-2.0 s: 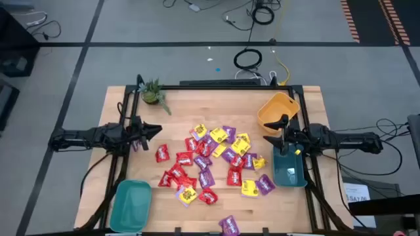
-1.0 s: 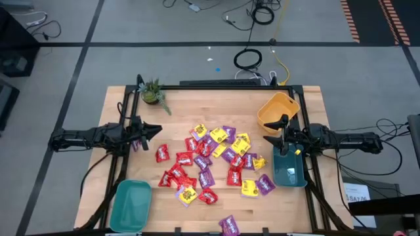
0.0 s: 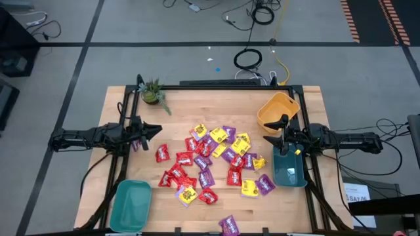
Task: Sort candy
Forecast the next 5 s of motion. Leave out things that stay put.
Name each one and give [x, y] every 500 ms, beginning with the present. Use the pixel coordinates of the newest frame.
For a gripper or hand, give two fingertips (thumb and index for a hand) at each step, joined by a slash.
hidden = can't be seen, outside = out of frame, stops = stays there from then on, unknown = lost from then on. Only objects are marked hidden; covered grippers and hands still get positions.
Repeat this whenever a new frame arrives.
orange plastic bin: [278, 113] [278, 113] [278, 113] [278, 113] [278, 113] [278, 113] [276, 110] [268, 97] [255, 91] [237, 96] [220, 101]
robot's right gripper: [263, 136]/[264, 125] [263, 136]/[264, 125] [266, 122]/[270, 112] [270, 90]/[281, 86] [278, 98]/[291, 103] [278, 121]/[290, 127] [277, 126]/[285, 131] [275, 121]/[275, 121] [253, 97]/[253, 97] [230, 107]/[230, 107] [229, 111]/[229, 111]

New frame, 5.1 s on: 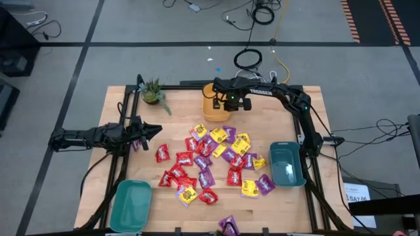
dark blue plastic bin: [287, 164] [287, 164] [287, 164] [287, 164] [287, 164] [287, 164] [287, 164] [283, 164] [267, 146] [243, 117] [248, 95]
robot's right gripper: [229, 111]/[229, 111] [228, 111]/[230, 111] [240, 100]/[246, 100] [273, 117]/[284, 117] [283, 140]/[290, 132] [282, 148]/[284, 138] [281, 147]/[282, 140] [284, 146]/[284, 146] [273, 129]/[273, 129] [249, 94]/[249, 94] [248, 77]/[248, 77]

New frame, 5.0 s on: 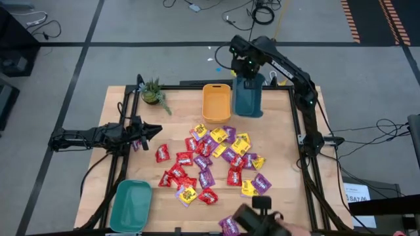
hand on the right: [274, 231]/[278, 220] [272, 220]/[279, 208] [262, 214]/[268, 202] [257, 214]/[262, 203] [256, 215]/[263, 202] [257, 216]/[265, 202] [260, 218]/[267, 202] outside outside outside outside
robot's right gripper: [248, 77]/[248, 77] [249, 78]/[249, 78] [247, 85]/[247, 85] [246, 89]/[246, 89] [246, 89]/[246, 89] [246, 90]/[246, 88] [247, 84]/[248, 82] [246, 80]/[248, 78] [261, 105]/[261, 104] [264, 130]/[264, 130] [254, 135]/[254, 135]

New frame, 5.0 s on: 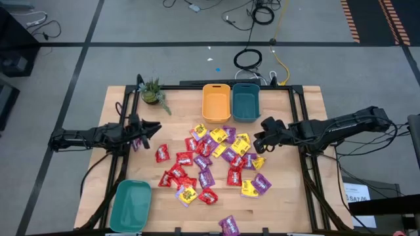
teal green plastic bin: [131, 206] [131, 206] [131, 206] [131, 206] [131, 206] [131, 206] [131, 206] [131, 206] [133, 207] [142, 203] [159, 169]
robot's left gripper: [160, 123]/[162, 126] [159, 120]/[160, 123] [164, 120]/[167, 124] [156, 148]/[157, 153] [143, 174]/[143, 180] [143, 181]/[143, 187] [143, 180]/[142, 186] [143, 179]/[142, 185] [140, 183]/[140, 184] [147, 184]/[147, 184] [164, 143]/[164, 143]

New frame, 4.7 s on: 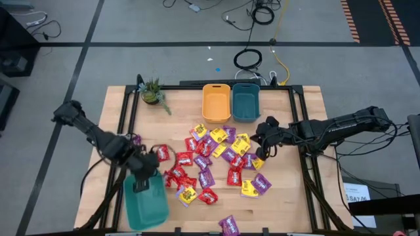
teal green plastic bin: [146, 200] [165, 154] [178, 114] [182, 103] [184, 103] [185, 103] stops
hand on the left: outside outside [155, 220]/[150, 210] [160, 214]/[156, 205] [166, 210]/[161, 200] [167, 211]/[163, 200] [167, 211]/[163, 200] [167, 211]/[162, 198] [168, 211]/[163, 198] [170, 212]/[165, 200] [171, 212]/[166, 202]
robot's left gripper: [150, 173]/[150, 173] [173, 128]/[173, 128] [186, 88]/[186, 88] [186, 89]/[186, 89] [190, 90]/[190, 91] [189, 89]/[189, 90] [190, 87]/[190, 88] [190, 87]/[190, 88] [189, 84]/[190, 87] [190, 84]/[190, 89] [192, 85]/[192, 90]

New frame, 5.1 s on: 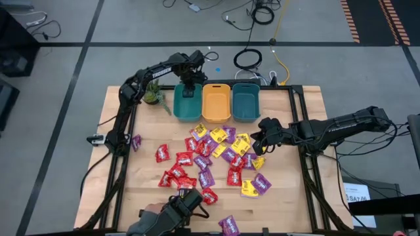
hand on the left: [171, 212]/[166, 202] [168, 215]/[163, 205] [161, 227]/[154, 216] outside outside outside outside outside outside outside outside
robot's left gripper: [192, 85]/[192, 91] [188, 86]/[188, 91] [191, 81]/[192, 86] [187, 77]/[189, 82] [173, 85]/[178, 87] [171, 100]/[177, 101] [173, 108]/[179, 109] stops

